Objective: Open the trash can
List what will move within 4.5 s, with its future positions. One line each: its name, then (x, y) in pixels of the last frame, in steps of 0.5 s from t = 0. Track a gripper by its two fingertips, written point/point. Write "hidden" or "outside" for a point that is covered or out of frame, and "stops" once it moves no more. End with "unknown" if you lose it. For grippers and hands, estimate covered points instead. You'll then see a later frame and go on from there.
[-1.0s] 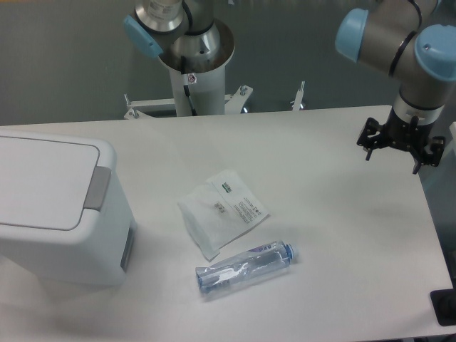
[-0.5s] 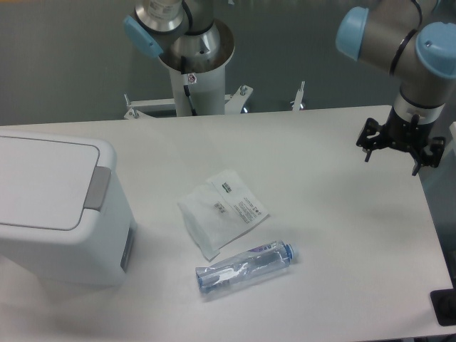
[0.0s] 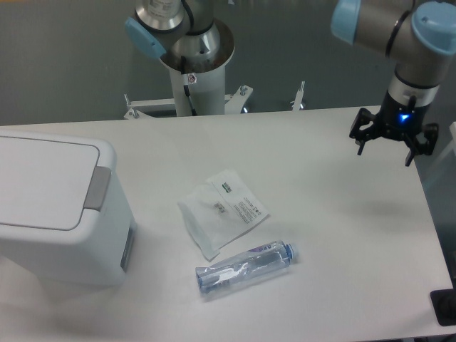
white trash can lid: (44, 182) (44, 182) (44, 182) (44, 182) (44, 182) (40, 177) (31, 168) (23, 158) hidden hidden
gripper: (404, 163)/(360, 152) (387, 159)/(342, 154) (320, 200)/(274, 195) (241, 206)/(193, 203) (187, 191)/(135, 184) (158, 197)/(106, 188) (156, 201)/(105, 193) (154, 202)/(104, 194) (154, 205)/(103, 196) (208, 204)/(158, 197)

